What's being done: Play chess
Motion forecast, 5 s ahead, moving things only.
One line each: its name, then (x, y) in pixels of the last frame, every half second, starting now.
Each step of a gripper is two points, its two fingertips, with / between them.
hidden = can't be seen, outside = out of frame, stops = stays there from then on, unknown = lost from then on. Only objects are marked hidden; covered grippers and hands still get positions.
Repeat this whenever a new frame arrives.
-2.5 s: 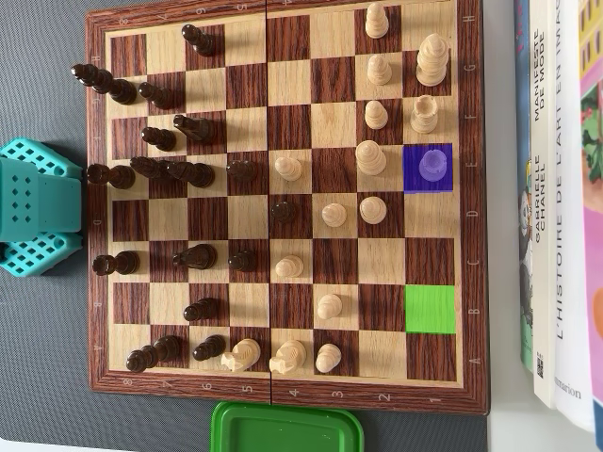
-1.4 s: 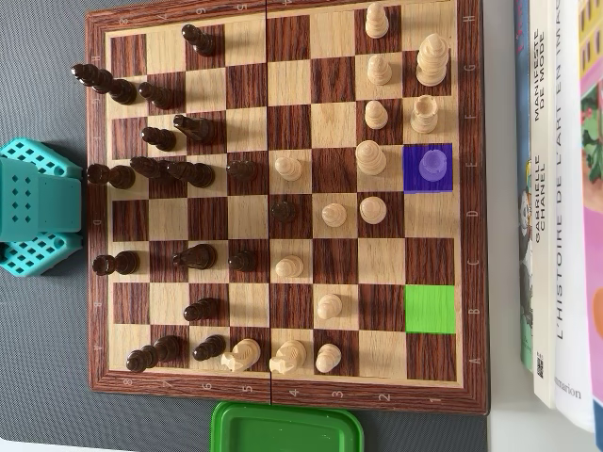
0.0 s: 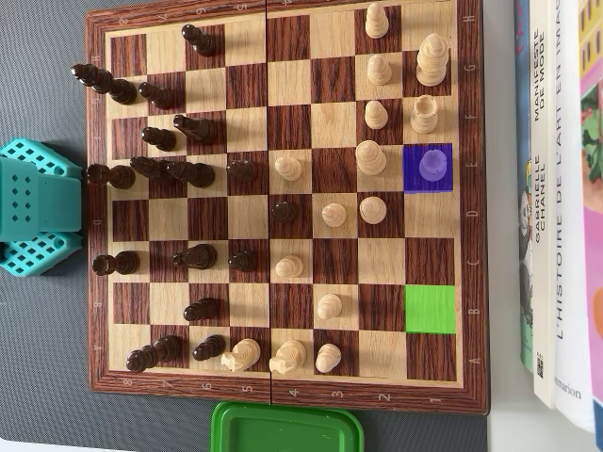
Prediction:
gripper: outside outside outside outside (163, 122)/(166, 149) (266, 128)/(270, 152) (362, 129)/(368, 151) (416, 159)/(421, 180) (426, 164)/(431, 184) (424, 141)/(429, 161) (430, 145)/(435, 163)

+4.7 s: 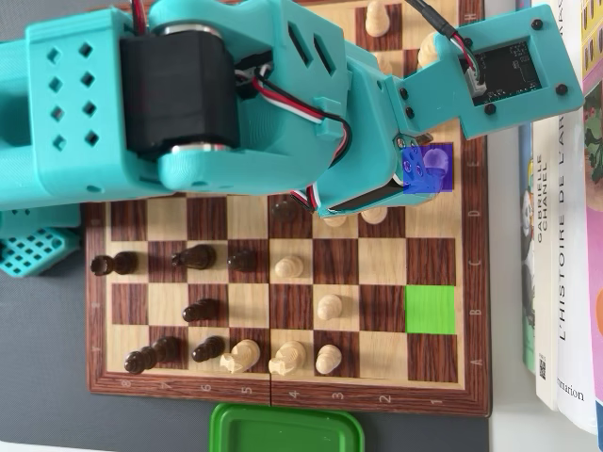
white rook: (432, 166) (432, 166) (432, 166) hidden hidden hidden (445, 176) (446, 202) hidden hidden hidden
gripper: (424, 141)/(429, 161) (438, 143)/(444, 162) (433, 147)/(438, 165) (440, 145)/(446, 164) (440, 145)/(444, 159) (440, 145)/(443, 155) (445, 140)/(448, 150) (448, 212)/(449, 224) (437, 293)/(437, 305) (437, 302)/(437, 312) (436, 302)/(436, 312)

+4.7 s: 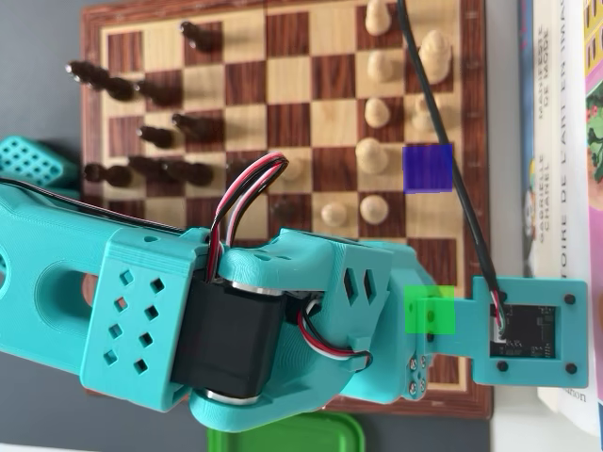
gripper: (436, 302)/(436, 312) (437, 301)/(436, 311) (437, 294)/(437, 304) (445, 295)/(445, 305) (445, 294)/(444, 312) (445, 295)/(445, 313) (448, 300)/(447, 319) (406, 296)/(405, 317) (311, 254)/(310, 275) (271, 183)/(272, 204) (222, 112)/(221, 142)

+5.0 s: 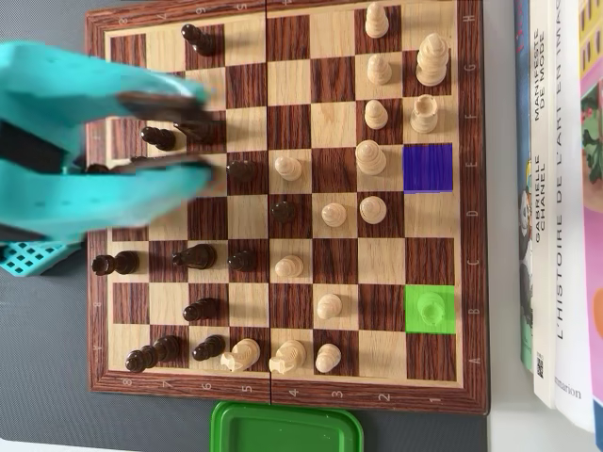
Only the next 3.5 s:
gripper: (222, 112)/(221, 142) outside outside outside outside outside stops

